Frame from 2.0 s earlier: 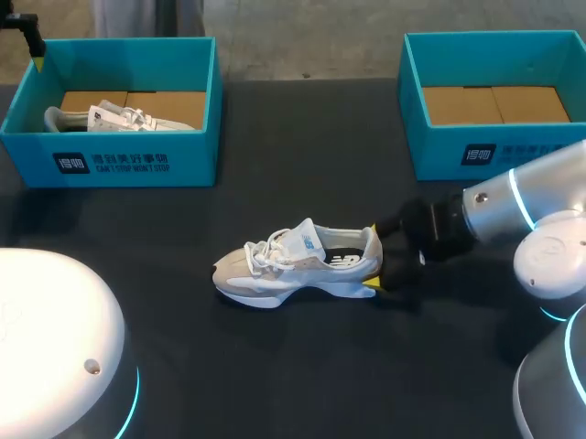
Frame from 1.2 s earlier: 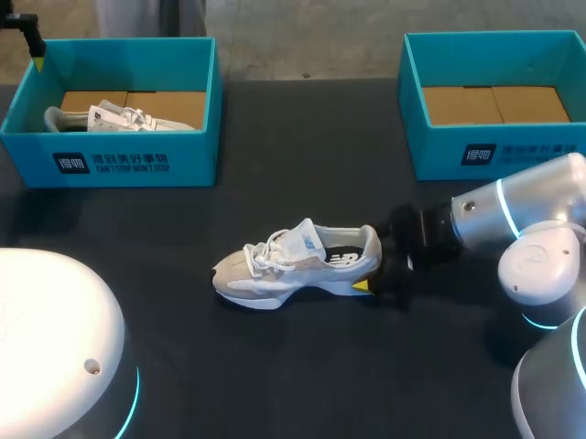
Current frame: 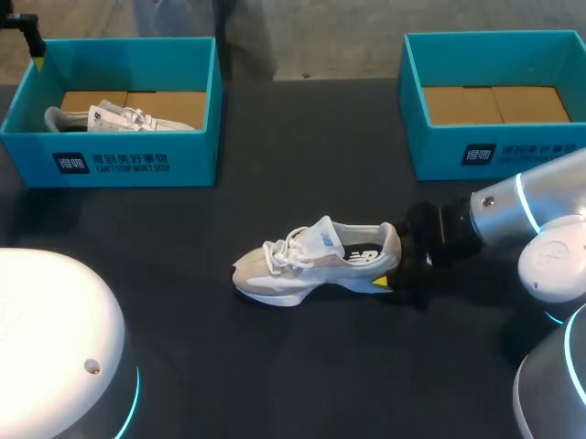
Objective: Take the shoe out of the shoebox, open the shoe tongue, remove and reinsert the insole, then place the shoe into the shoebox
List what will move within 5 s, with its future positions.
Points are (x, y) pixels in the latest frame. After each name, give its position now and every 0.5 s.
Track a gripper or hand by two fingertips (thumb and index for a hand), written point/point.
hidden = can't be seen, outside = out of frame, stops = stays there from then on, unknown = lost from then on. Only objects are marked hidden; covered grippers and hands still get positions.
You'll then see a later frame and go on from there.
robot's left gripper: (36, 67)/outside (36, 67)/outside (37, 67)/outside (49, 60)/(1, 76) (85, 67)/(50, 94) (116, 83)/(101, 117) (130, 87)/(115, 121) (130, 87)/(115, 121) (129, 88)/(125, 121) (133, 90)/(153, 117) (148, 99)/(181, 121)

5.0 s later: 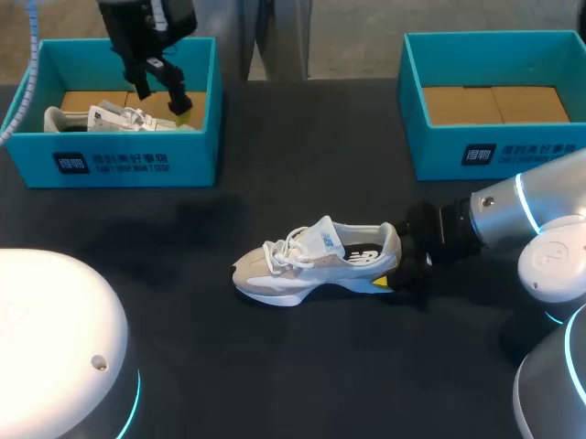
human hand: outside outside outside outside (418, 15)/(427, 28) (472, 28)/(484, 38) (496, 31)/(506, 41) (498, 33)/(507, 43) (502, 33)/(512, 43) stops
robot's left gripper: (148, 99)/(181, 121) (172, 123)/(216, 140) (202, 162)/(249, 178) (231, 188)/(280, 204) (241, 190)/(289, 208) (254, 206)/(306, 216) (287, 218)/(338, 226) (299, 232)/(350, 238) (292, 239)/(340, 242) (285, 239)/(333, 241) (294, 243)/(322, 244)

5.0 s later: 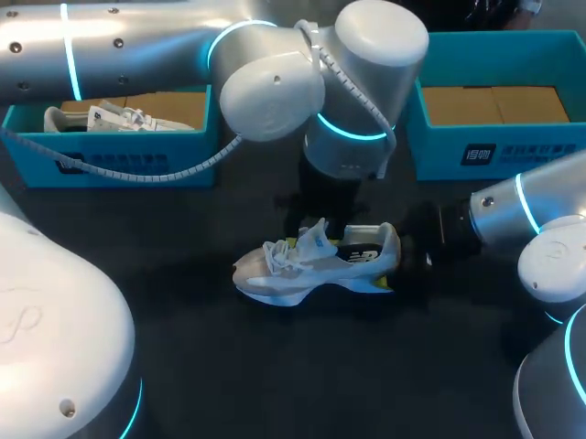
human hand: (504, 32)/(513, 42) (504, 31)/(513, 41) (494, 30)/(505, 39) (432, 27)/(445, 37) outside outside outside outside outside outside outside
robot's left gripper: (294, 243)/(322, 244) (296, 234)/(298, 234) (265, 236)/(268, 236) (240, 254)/(251, 255) (226, 257)/(271, 264) (237, 240)/(284, 251) (252, 217)/(289, 241) (276, 198)/(294, 236) (282, 193)/(290, 232) (304, 201)/(307, 217) (336, 224)/(337, 224)

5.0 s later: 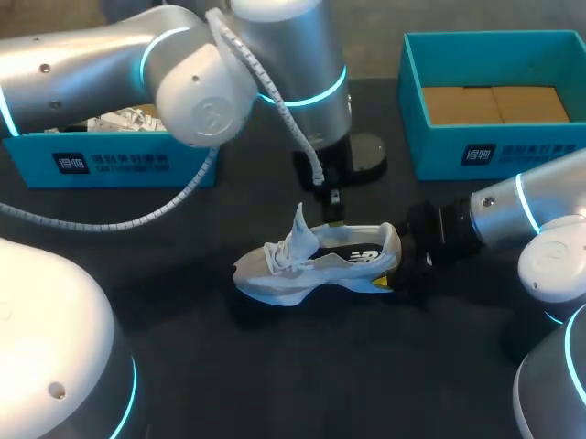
robot's left gripper: (336, 224)/(337, 224) (343, 243)/(343, 243) (347, 256)/(347, 256) (348, 269)/(348, 270) (347, 270)/(346, 277) (348, 266)/(348, 279) (343, 262)/(343, 275) (339, 262)/(339, 264) (337, 259)/(337, 261) (334, 255)/(334, 256) (335, 250)/(335, 251)

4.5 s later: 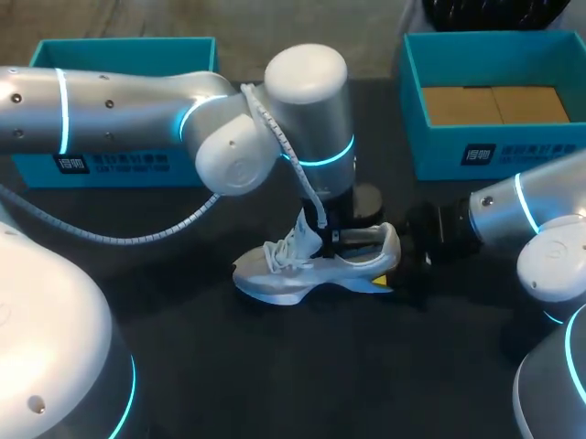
robot's left gripper: (334, 255)/(334, 256) (335, 250)/(335, 251) (335, 247)/(335, 248) (341, 245)/(341, 247) (345, 248)/(345, 249) (348, 248)/(348, 249) (354, 251)/(354, 252) (352, 248)/(352, 257) (352, 229)/(353, 265) (352, 227)/(353, 259) (348, 224)/(348, 256)

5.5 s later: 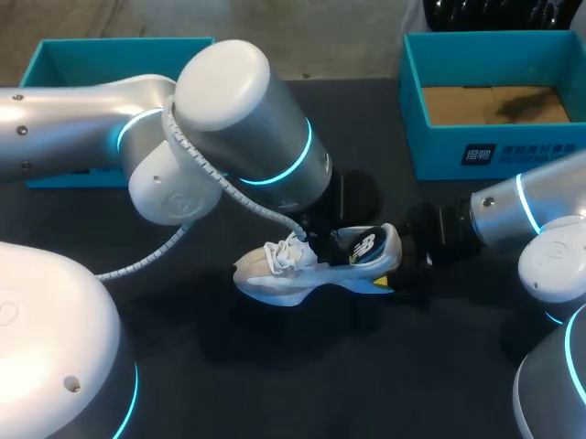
human hand: outside outside (389, 0)/(392, 13) (388, 0)/(387, 21) (395, 3)/(393, 27) (400, 6)/(400, 31) (399, 6)/(403, 33) stops
robot's left gripper: (348, 227)/(348, 259) (360, 227)/(364, 258) (367, 228)/(374, 260) (365, 225)/(375, 258) (367, 228)/(378, 260) (364, 223)/(377, 256) (361, 227)/(376, 258) (363, 225)/(378, 255) (361, 224)/(377, 253) (357, 225)/(372, 252) (352, 229)/(365, 250)

